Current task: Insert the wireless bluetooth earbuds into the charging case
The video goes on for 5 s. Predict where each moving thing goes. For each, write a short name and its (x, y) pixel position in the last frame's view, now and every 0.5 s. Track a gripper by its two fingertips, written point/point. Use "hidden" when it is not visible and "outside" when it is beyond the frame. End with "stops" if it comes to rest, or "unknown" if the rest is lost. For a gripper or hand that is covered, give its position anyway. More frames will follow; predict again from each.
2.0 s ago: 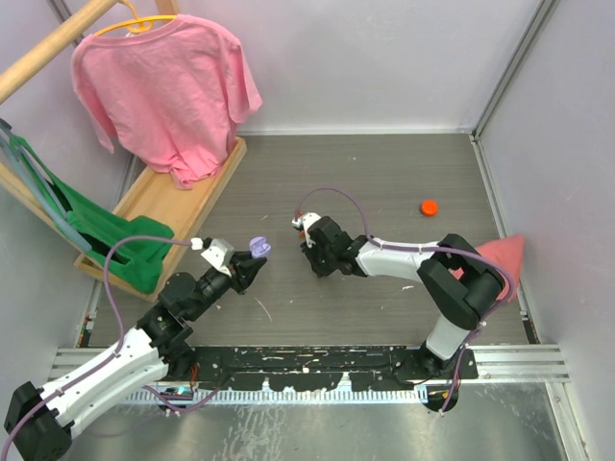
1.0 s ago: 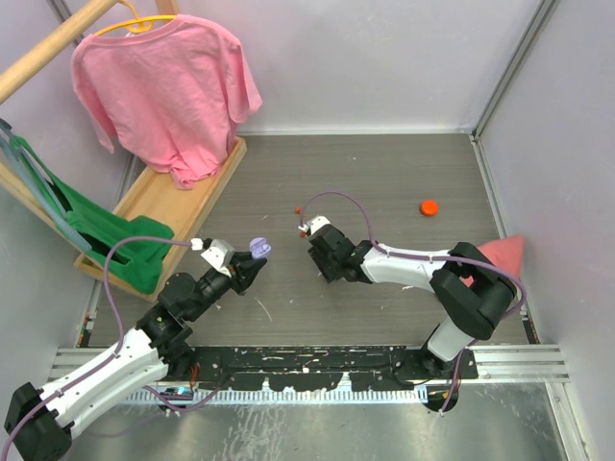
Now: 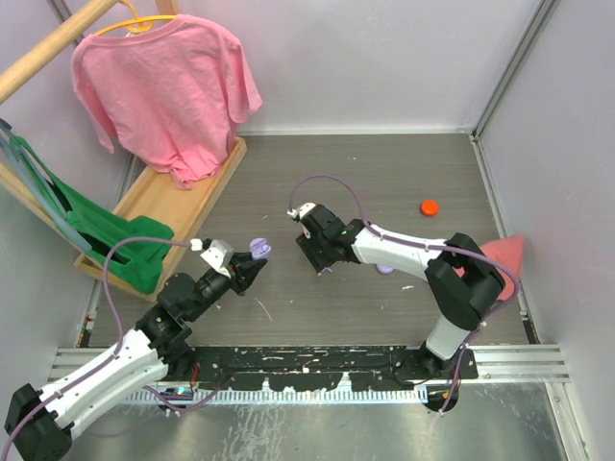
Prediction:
robot's right gripper: (316, 264)/(329, 255) (318, 267)/(327, 259) (320, 271)/(328, 263) (321, 272)/(328, 265) (322, 271)/(326, 267) (320, 257)/(325, 253) (304, 243)/(309, 239) (279, 249)/(283, 245) (264, 255)/(268, 250) (262, 259)/(265, 253) (263, 264)/(267, 257)

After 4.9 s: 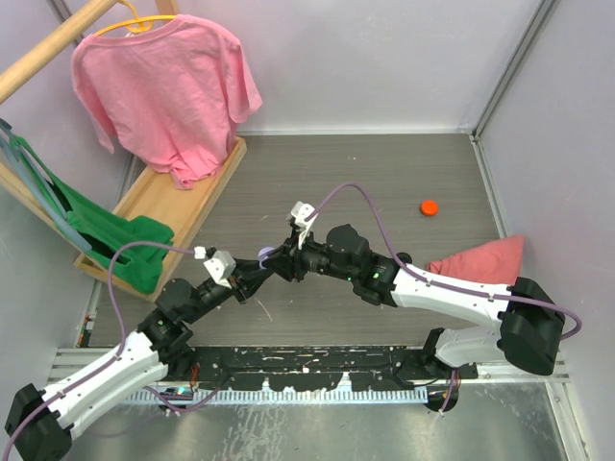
purple charging case: (266, 256) (267, 256) (271, 262) (274, 267) (274, 268) (276, 269) (285, 268) (306, 271) (343, 271) hidden (357, 268)
robot's left gripper: (268, 261)/(272, 267) (268, 262)/(272, 267) (272, 266)/(276, 272) (275, 271)/(278, 278) (275, 272)/(278, 278) (276, 272)/(279, 278) (283, 268)/(287, 272) (301, 273)/(306, 275) (340, 277)/(345, 278) (353, 273)/(368, 273) (327, 273)/(354, 275)
robot's right gripper: (263, 263)/(267, 257) (262, 265)/(270, 253) (272, 252)/(281, 236) (270, 268)/(275, 251) (272, 278)/(274, 263) (278, 272)/(280, 255) (305, 251)/(321, 236) (335, 240)/(367, 233) (356, 232)/(390, 231) (360, 233)/(395, 233) (363, 230)/(397, 231)

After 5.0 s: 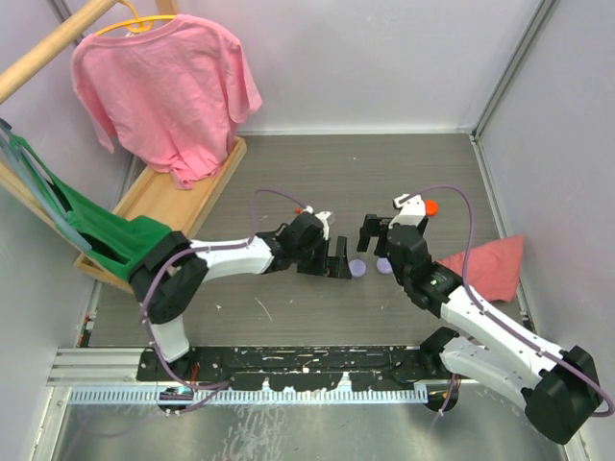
orange charging case: (429, 207) (429, 207) hidden hidden (427, 207) (424, 207) (408, 215) hidden hidden (319, 244) (307, 253)
robot's left gripper: (323, 273)/(351, 276) (274, 249)/(304, 250) (239, 252)/(270, 253) (235, 253)/(266, 254) (234, 252)/(266, 253) (234, 253)/(266, 254) (239, 254)/(270, 255) (247, 249)/(276, 251) (252, 242)/(279, 244) (268, 248)/(292, 248) (284, 252)/(300, 251)
robot's right gripper: (363, 229)/(397, 230) (364, 223)/(397, 224) (403, 204)/(434, 215) (417, 202)/(441, 214) (417, 204)/(437, 213) (420, 202)/(437, 210) (413, 207)/(429, 214) (364, 214)/(382, 216) (333, 229)/(349, 222) (308, 252)/(320, 235) (297, 262)/(306, 242)

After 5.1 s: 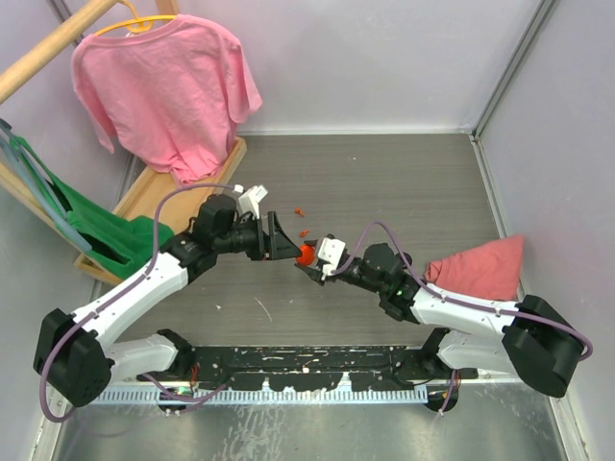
orange charging case: (305, 255) (303, 255) (299, 259) (295, 264) (292, 269) (296, 272) (300, 270) stops
robot's left gripper: (287, 253)/(301, 252) (296, 255)/(304, 254) (294, 257)/(298, 258) (284, 259)/(287, 262) (288, 265)/(290, 271) (293, 271)/(294, 277) (296, 267)/(297, 273) (298, 270)/(299, 276) (296, 264)/(301, 284) (293, 258)/(300, 279) (287, 249)/(297, 270)
robot's right gripper: (296, 263)/(303, 243) (293, 264)/(300, 243) (292, 270)/(302, 241) (300, 274)/(308, 243) (299, 286)/(298, 261) (298, 286)/(295, 266) (298, 285)/(295, 269) (298, 281)/(296, 273) stops

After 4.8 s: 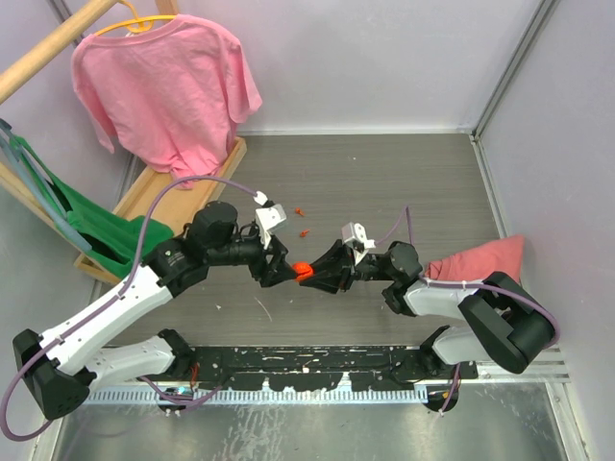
orange charging case: (302, 271) (302, 268) (316, 252) (328, 240) (333, 235) stops
orange earbud: (299, 211) (299, 211) (299, 211) hidden hidden hidden hidden hidden hidden hidden (279, 248)
robot's left gripper: (288, 252)/(297, 272) (283, 243)/(296, 265) (275, 234)/(296, 250) (277, 230)/(300, 234) (287, 209)/(305, 210) (291, 211)/(305, 213) (294, 212)/(300, 213) (288, 217)/(290, 217) (279, 239)/(280, 239) (275, 250)/(278, 250) (275, 244)/(284, 247)
robot's right gripper: (300, 282)/(299, 273) (300, 280)/(299, 271) (311, 262)/(315, 255) (324, 247)/(329, 241) stops

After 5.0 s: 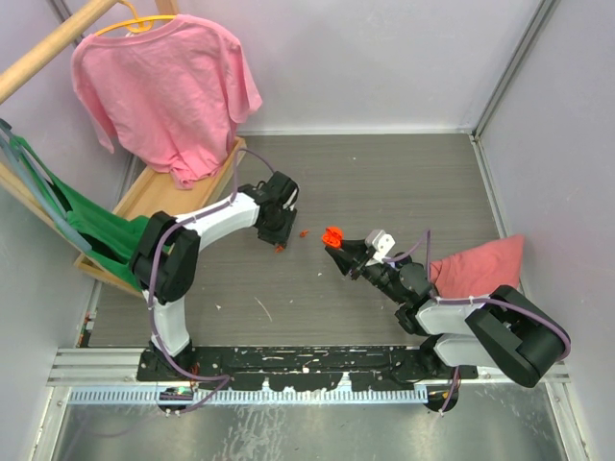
robot's left gripper: (275, 243)/(285, 246) (277, 247)/(285, 249) (279, 247)/(283, 248) (282, 233)/(287, 234) (297, 227)/(302, 229) (308, 222)/(313, 223) (327, 225)/(331, 227) (331, 232)/(335, 234) stops

